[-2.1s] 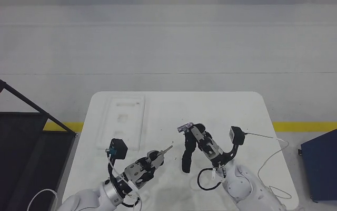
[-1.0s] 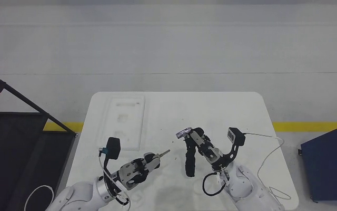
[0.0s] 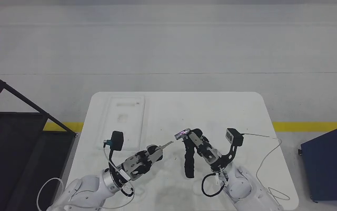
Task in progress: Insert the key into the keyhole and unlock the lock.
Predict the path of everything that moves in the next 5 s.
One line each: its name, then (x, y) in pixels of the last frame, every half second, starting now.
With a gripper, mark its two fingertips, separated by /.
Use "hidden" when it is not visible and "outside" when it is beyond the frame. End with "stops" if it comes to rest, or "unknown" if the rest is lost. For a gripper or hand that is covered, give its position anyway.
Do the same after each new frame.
small metal key: (165, 146) (166, 145) (167, 143) (168, 142) (170, 142) (172, 141) (174, 139) (170, 143) (169, 143) (170, 140) (170, 140)
robot's left gripper: (163, 149)/(163, 150) (167, 147)/(167, 147) (166, 146)/(166, 146) (166, 146)/(166, 146) (167, 145)/(167, 145) (169, 144)/(169, 144) (176, 143)/(176, 144) (170, 148)/(170, 148) (169, 146)/(169, 146) (172, 143)/(172, 143) (171, 143)/(171, 143)

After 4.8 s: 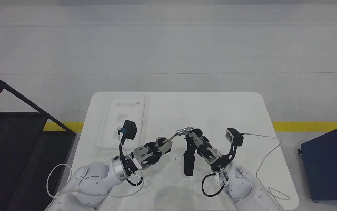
small metal key: (171, 138) (169, 142) (168, 146) (167, 149) (167, 155) (166, 149) (167, 148) (169, 148) (169, 147) stops
robot's left gripper: (172, 143)/(172, 143) (171, 146)/(171, 147) (167, 149)/(168, 149) (170, 154)/(170, 154) (168, 159)/(168, 159) (166, 154)/(166, 154) (168, 152)/(168, 152) stops
robot's right gripper: (189, 132)/(189, 132) (187, 133)/(187, 133) (189, 136)/(189, 136) (188, 140)/(188, 139) stops

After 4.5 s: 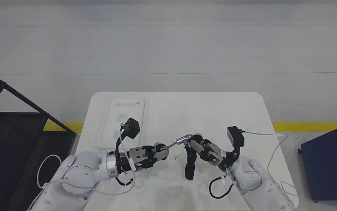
small metal key: (170, 146) (171, 146) (171, 145) (172, 144) (174, 142) (172, 144) (175, 134) (173, 139) stops
robot's left gripper: (170, 151)/(170, 152) (170, 152)/(170, 152) (171, 151)/(171, 151) (172, 149)/(172, 149) (174, 147)/(174, 147) (172, 142)/(177, 160) (151, 132)/(159, 158) (156, 132)/(164, 165) (163, 134)/(168, 154) (168, 136)/(172, 150) (173, 137)/(176, 149)
robot's right gripper: (188, 140)/(188, 139) (188, 140)/(188, 139) (188, 140)/(188, 139) (188, 140)/(188, 139) (188, 140)/(188, 139) (188, 140)/(188, 139) (192, 133)/(192, 132) (192, 134)/(192, 133) (189, 139)/(189, 139) stops

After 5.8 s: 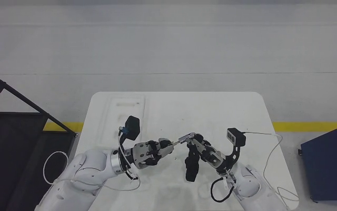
small metal key: (174, 144) (174, 144) (176, 143) (177, 142) (176, 141) (175, 143) (173, 142) (173, 141) (172, 139) (173, 139) (189, 117)
chain lock with black sleeve: (191, 157) (189, 157) (188, 156) (188, 154) (188, 154) (187, 153) (186, 153) (186, 154) (186, 155) (185, 154) (198, 135)
robot's left gripper: (175, 146)/(175, 147) (176, 144)/(177, 145) (176, 142)/(177, 142) (180, 140)/(180, 140) (178, 137)/(178, 137) (177, 140)/(177, 140) (178, 141)/(178, 141) (178, 141)/(178, 141) (170, 138)/(174, 136) (150, 136)/(168, 137) (132, 124)/(164, 134)
robot's right gripper: (189, 139)/(189, 139) (189, 139)/(189, 139) (189, 139)/(189, 139) (189, 139)/(189, 139) (189, 139)/(189, 139) (189, 139)/(189, 139) (189, 139)/(189, 139) (189, 139)/(189, 139) (189, 139)/(189, 139) (190, 139)/(189, 138) (199, 124)/(199, 123)

